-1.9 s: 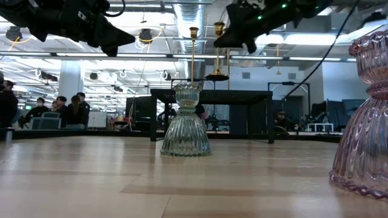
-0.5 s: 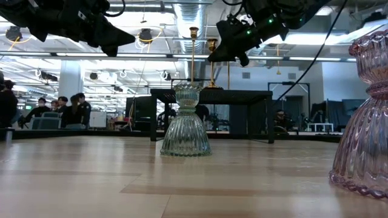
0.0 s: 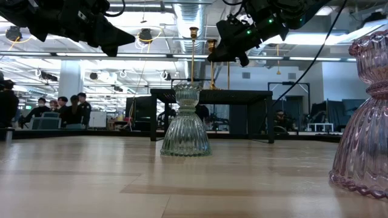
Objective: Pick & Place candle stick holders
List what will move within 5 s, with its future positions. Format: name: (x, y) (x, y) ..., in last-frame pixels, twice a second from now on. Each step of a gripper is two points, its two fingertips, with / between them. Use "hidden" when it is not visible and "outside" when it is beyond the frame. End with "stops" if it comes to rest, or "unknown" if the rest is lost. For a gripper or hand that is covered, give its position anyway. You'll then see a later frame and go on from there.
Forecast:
robot's left gripper: (133, 40)/(133, 40) (133, 40)/(133, 40) (133, 40)/(133, 40) (133, 40)/(133, 40) (133, 40)/(133, 40) (133, 40)/(133, 40) (133, 40)/(133, 40) (133, 40)/(133, 40) (133, 40)/(133, 40) (130, 40)/(130, 40) (125, 55)/(125, 55)
robot's right gripper: (208, 58)/(209, 60) (206, 56)/(208, 59) (207, 58)/(210, 61) (209, 60)/(212, 62) (209, 60)/(211, 62) (210, 61)/(211, 63) (209, 63)/(213, 66) (219, 62)/(225, 67) (239, 60)/(240, 64) (245, 50)/(245, 50) (242, 31)/(242, 31)

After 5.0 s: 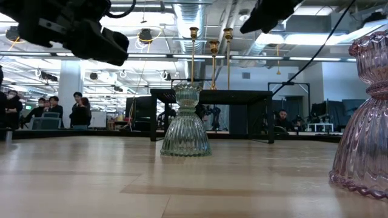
green glass candle holder: (187, 120) (187, 120) (187, 120) (187, 120) (187, 120) (187, 120) (187, 120) (187, 120) (187, 118) (186, 108) (183, 93)
robot's left gripper: (125, 55)/(125, 55) (119, 83)/(119, 83) (130, 93)/(130, 93) (162, 95)/(156, 92) (185, 110)/(174, 103) (195, 100)/(181, 88) (201, 105)/(190, 93) (204, 106)/(196, 94) (203, 105)/(198, 97) (203, 105)/(199, 99) (197, 82)/(195, 75)

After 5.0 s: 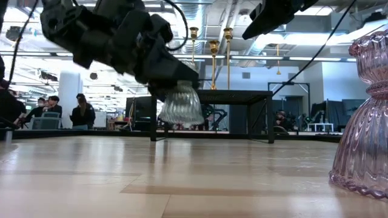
green glass candle holder: (183, 93) (174, 59) (176, 56) (177, 66) (177, 75) stops
robot's left gripper: (197, 82)/(195, 75) (181, 45)/(182, 39) (181, 46)/(184, 43) (180, 66)/(184, 64) (180, 71)/(184, 68) (180, 75)/(185, 73) (180, 74)/(187, 70) (180, 69)/(190, 63) (176, 38)/(185, 29) (185, 21)/(186, 18) (180, 18)/(180, 17)
robot's right gripper: (244, 37)/(244, 37) (246, 40)/(246, 40) (244, 45)/(244, 45) (245, 48)/(245, 48) (245, 48)/(245, 48) (245, 48)/(245, 48) (245, 48)/(245, 48) (245, 48)/(245, 48) (247, 50)/(247, 50) (260, 43)/(260, 43) (286, 34)/(286, 34)

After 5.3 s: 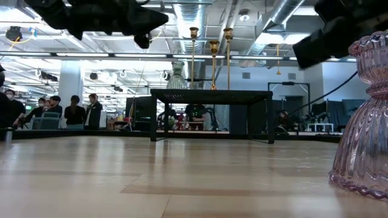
pink glass candle holder: (383, 116) (383, 116) (383, 116) (383, 116) (383, 116) (383, 116) (380, 116) (375, 116) (374, 116) (372, 116) (372, 107)
robot's left gripper: (167, 19)/(167, 19) (156, 13)/(156, 13) stops
robot's right gripper: (298, 51)/(298, 51) (332, 69)/(332, 69) (370, 93)/(370, 93) (373, 89)/(373, 89) (361, 95)/(359, 95) outside/(357, 112) outside/(331, 100) outside/(332, 96) outside/(335, 103) outside/(323, 106) (373, 69)/(336, 91)

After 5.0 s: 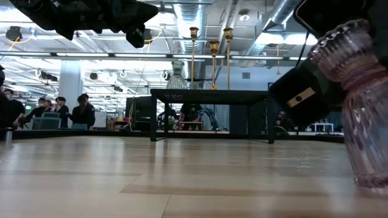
pink glass candle holder: (372, 107) (307, 84) (266, 36) (252, 42) (238, 48) (246, 66) (246, 74) (243, 78) stops
robot's right gripper: (373, 69)/(336, 91) (296, 54)/(276, 71) (260, 13)/(249, 26) (241, 14)/(238, 23) (235, 38)/(235, 44) (241, 59)/(244, 62) (239, 72)/(242, 75) (234, 75)/(238, 78) (235, 75)/(238, 78) (236, 71)/(242, 76) (251, 40)/(253, 48)

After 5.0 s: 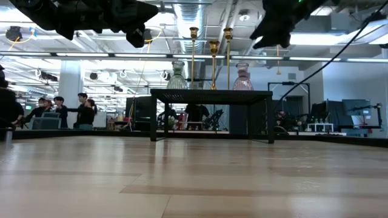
robot's left gripper: (156, 10)/(156, 10) (156, 11)/(156, 10) (156, 10)/(156, 9) (154, 18)/(153, 18) stops
robot's right gripper: (251, 40)/(253, 48) (248, 36)/(248, 37) (232, 41)/(232, 41) (234, 15)/(234, 15) (240, 47)/(240, 47) (234, 64)/(234, 64) (234, 66)/(234, 66) (226, 71)/(226, 71) (229, 71)/(229, 71) stops

